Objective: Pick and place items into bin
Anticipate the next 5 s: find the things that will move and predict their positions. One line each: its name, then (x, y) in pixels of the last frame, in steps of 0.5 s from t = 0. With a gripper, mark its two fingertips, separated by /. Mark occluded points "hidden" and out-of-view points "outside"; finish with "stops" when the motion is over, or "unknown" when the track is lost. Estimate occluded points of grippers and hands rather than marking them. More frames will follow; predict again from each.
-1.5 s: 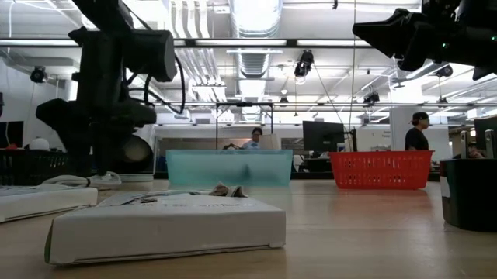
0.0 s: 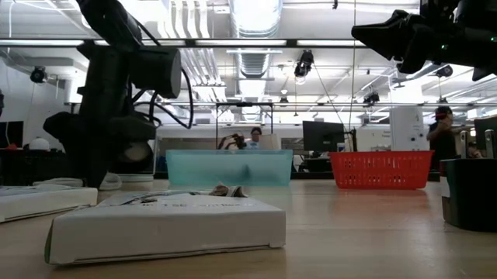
white coiled cable: (79, 183) (126, 159) (172, 135) (210, 116) hidden hidden hidden hidden hidden hidden hidden
robot's left gripper: (84, 189)/(89, 190) (124, 167)/(125, 167) (202, 120)/(202, 120) (212, 118)/(213, 118) (218, 114)/(220, 114) (244, 96)/(246, 92) (237, 101)/(237, 96) (203, 117)/(203, 117) (201, 118)/(201, 118) (199, 119)/(198, 119) (195, 121)/(195, 121)
robot's right gripper: (350, 31)/(350, 30) (350, 31)/(350, 30) (350, 31)/(350, 30) (350, 31)/(350, 30) (350, 32)/(350, 30) (350, 32)/(350, 31) (350, 32)/(350, 31) (352, 30)/(351, 29) (373, 6)/(357, 17) outside/(357, 14) (394, 2)/(385, 36)

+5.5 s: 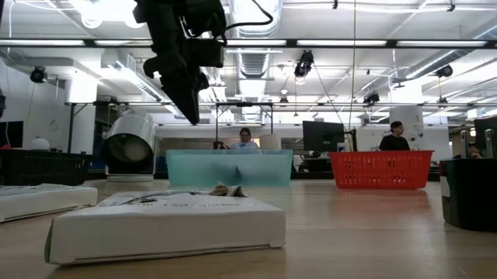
small blue box: hidden hidden hidden hidden hidden (438, 109) (387, 110) (383, 121) hidden hidden hidden
robot's right gripper: outside outside outside outside outside (476, 131)/(477, 130) (379, 113)/(384, 113) (380, 129)/(383, 131) (383, 132)/(388, 134) (354, 94)/(352, 103) (476, 44)/(425, 72)

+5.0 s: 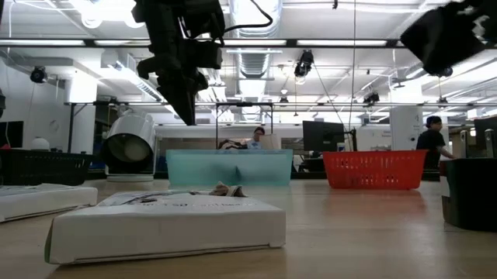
black power adapter: (471, 191) (471, 191) (471, 191) (461, 189) (435, 171) (407, 148) (384, 130) hidden hidden hidden hidden
robot's left gripper: (191, 123)/(190, 123) (191, 123)/(190, 123) (191, 123)/(190, 123) (191, 123)/(190, 123) (175, 126)/(175, 126) (173, 127)/(173, 127) (173, 127)/(172, 127) (190, 110)/(189, 110) (202, 82)/(202, 81) (209, 102)/(205, 95) (168, 109)/(159, 96)
robot's right gripper: (476, 44)/(425, 72) outside/(449, 160) outside/(453, 203) (488, 193)/(449, 190) (374, 123)/(371, 124) (379, 111)/(385, 110) (374, 130)/(384, 128) (327, 90)/(337, 89) (326, 23)/(325, 28) (320, 15)/(320, 17) (312, 32)/(316, 32)

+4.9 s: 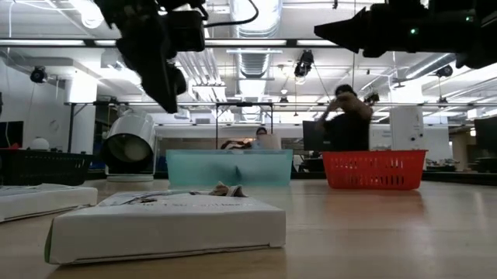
flat white box: (42, 201) (42, 201) (42, 201) (42, 201) (40, 202) (28, 194) (65, 149) (102, 104) (67, 95) (52, 94) (46, 106)
robot's left gripper: (174, 109)/(166, 95) (141, 118)/(127, 105) (89, 174)/(65, 171) (75, 179)/(48, 175) (58, 200)/(37, 200) (14, 184)/(14, 184) (77, 138)/(77, 138) (113, 102)/(113, 102) (71, 91)/(71, 91) (53, 87)/(53, 87) (29, 105)/(29, 105)
robot's right gripper: (313, 30)/(316, 30) (311, 36)/(315, 36) (311, 38)/(314, 38) stops

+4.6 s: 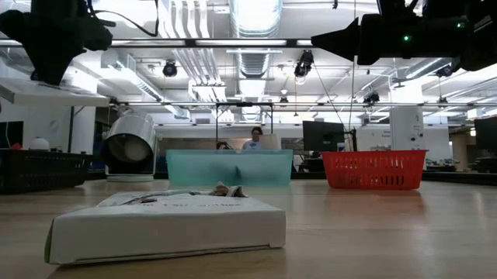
flat white box: (50, 94) (45, 109) (39, 124) (31, 143) (32, 152) (33, 153) (33, 153) (33, 153) (33, 153) (26, 153) (22, 153)
robot's left gripper: (52, 89)/(52, 89) (25, 109)/(25, 109) (28, 115)/(28, 115) (21, 119)/(25, 120) (26, 112)/(35, 115) (51, 111)/(56, 115) (46, 124)/(46, 124) (55, 135)/(55, 135) (57, 140)/(57, 140) (55, 144)/(55, 144) (42, 127)/(42, 127)

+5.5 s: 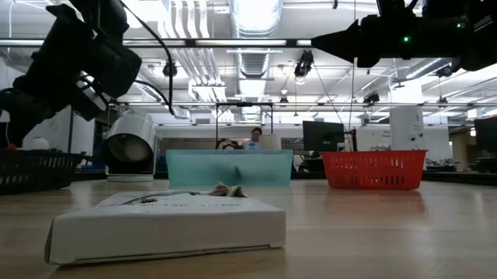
white and green Acer box: (167, 224) (167, 224) (167, 224) (167, 224) (167, 224) (163, 225) (157, 227) (149, 231) (195, 215) (202, 196) (172, 167)
robot's left gripper: (18, 136)/(18, 136) (67, 145)/(67, 145) (177, 132)/(176, 131) (221, 143)/(199, 140) (239, 116)/(215, 113) (251, 141)/(221, 144) (254, 183)/(221, 191) (230, 212)/(215, 214) (221, 213)/(219, 214) (203, 183)/(204, 182) (175, 158)/(176, 157)
robot's right gripper: (310, 42)/(314, 41) (310, 42)/(314, 41) (310, 42)/(314, 41) (310, 45)/(315, 44) (312, 56)/(319, 53) stops

